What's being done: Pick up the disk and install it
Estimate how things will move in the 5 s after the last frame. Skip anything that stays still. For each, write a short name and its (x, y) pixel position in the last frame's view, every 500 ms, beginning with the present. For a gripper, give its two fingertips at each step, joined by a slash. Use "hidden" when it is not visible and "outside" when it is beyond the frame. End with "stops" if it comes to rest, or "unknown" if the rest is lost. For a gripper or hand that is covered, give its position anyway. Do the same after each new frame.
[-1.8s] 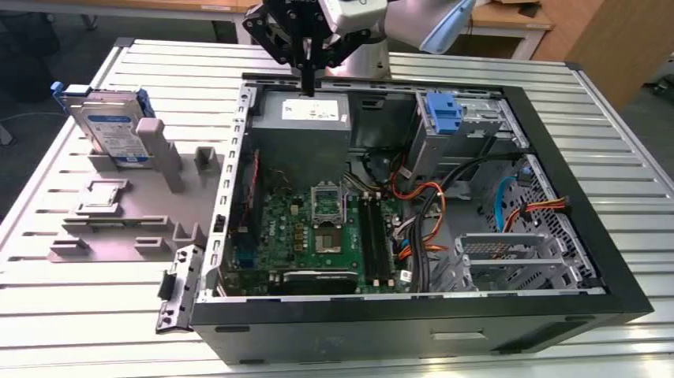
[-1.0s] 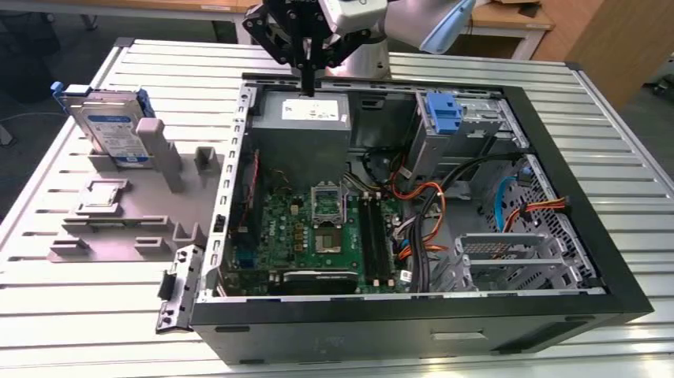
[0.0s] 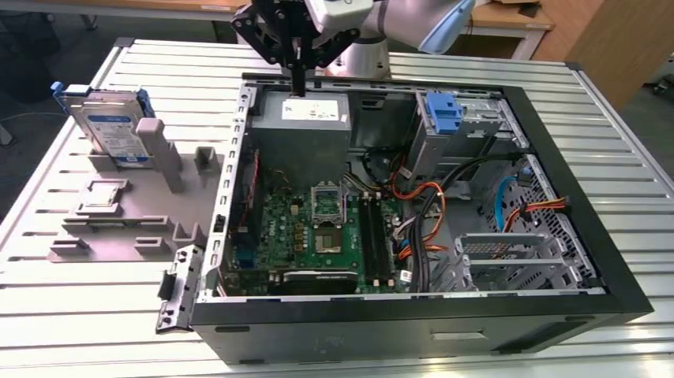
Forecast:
gripper: (301, 92)/(301, 92) (294, 91)/(294, 91) (293, 91)/(292, 91) (293, 91)/(292, 91) (291, 91)/(291, 91) (286, 91)/(286, 91) (282, 91)/(282, 91) (279, 91)/(278, 91) (274, 91)/(274, 91) (269, 91)/(269, 91) (266, 91)/(266, 91)

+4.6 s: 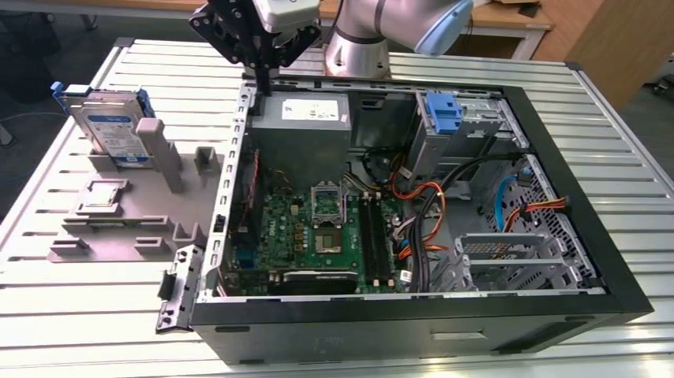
gripper: (269, 91)/(268, 91) (266, 91)/(265, 91) (263, 92)/(263, 92) (260, 92)/(260, 92) (257, 92)/(256, 92) (254, 93)/(254, 93) (250, 93)/(250, 93) (246, 93)/(246, 93) (244, 91)/(244, 91) (242, 89)/(242, 89) (236, 87)/(236, 87)

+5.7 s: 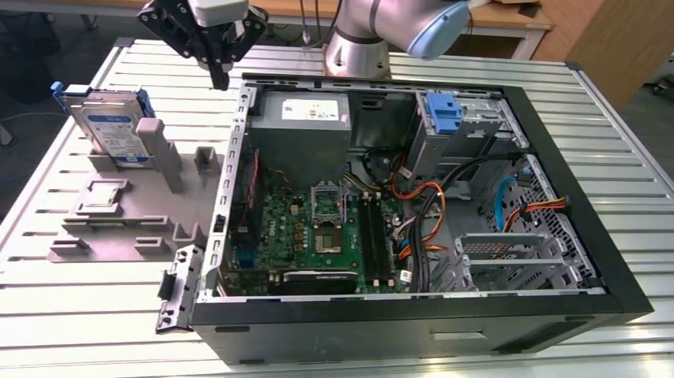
gripper: (225, 86)/(225, 86) (220, 83)/(220, 83) (212, 81)/(212, 81) (205, 80)/(205, 80) (198, 80)/(198, 80) (193, 80)/(193, 80) (190, 80)/(190, 80) (187, 80)/(186, 80) (183, 80)/(183, 80) (179, 80)/(179, 80) (176, 80)/(176, 80)

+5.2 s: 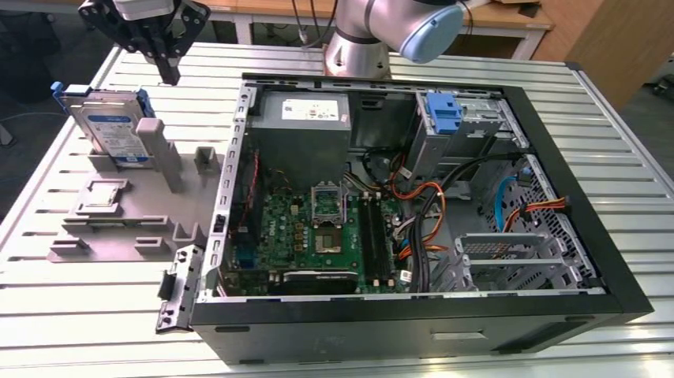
gripper: (176, 80)/(176, 80) (176, 81)/(176, 81) (174, 81)/(174, 81) (172, 81)/(171, 80) (168, 81)/(168, 81) (166, 81)/(166, 81) (163, 81)/(162, 81) (159, 81)/(159, 81) (155, 81)/(155, 81) (151, 81)/(151, 81) (149, 81)/(149, 81)

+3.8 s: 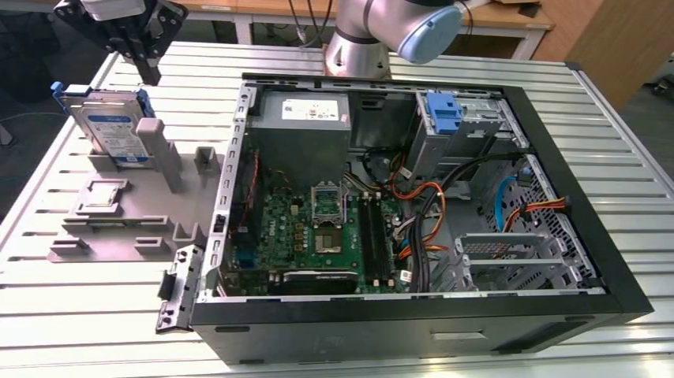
gripper: (157, 81)/(157, 81) (153, 81)/(153, 81) (150, 81)/(150, 81) (148, 81)/(148, 81) (142, 80)/(142, 80) (135, 80)/(135, 80) (129, 80)/(129, 80) (126, 80)/(126, 80) (123, 80)/(123, 80) (120, 80)/(119, 80) (112, 80)/(112, 80)

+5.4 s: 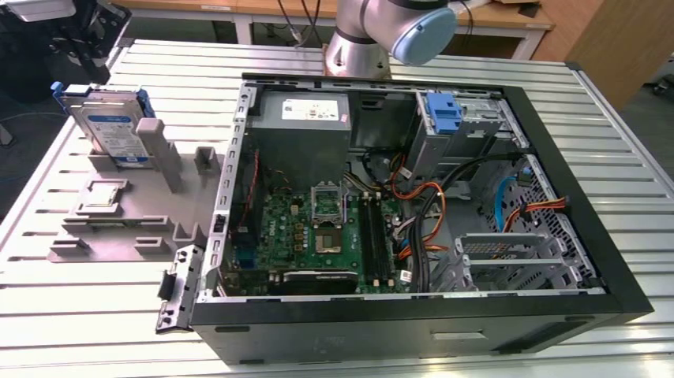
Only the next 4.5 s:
gripper: (106, 80)/(106, 80) (99, 80)/(99, 80) (94, 80)/(94, 80) (93, 80)/(93, 80) (93, 80)/(93, 80) (93, 76)/(93, 76) (89, 74)/(89, 74) (79, 74)/(79, 74) (73, 74)/(73, 74) (72, 74)/(72, 74)

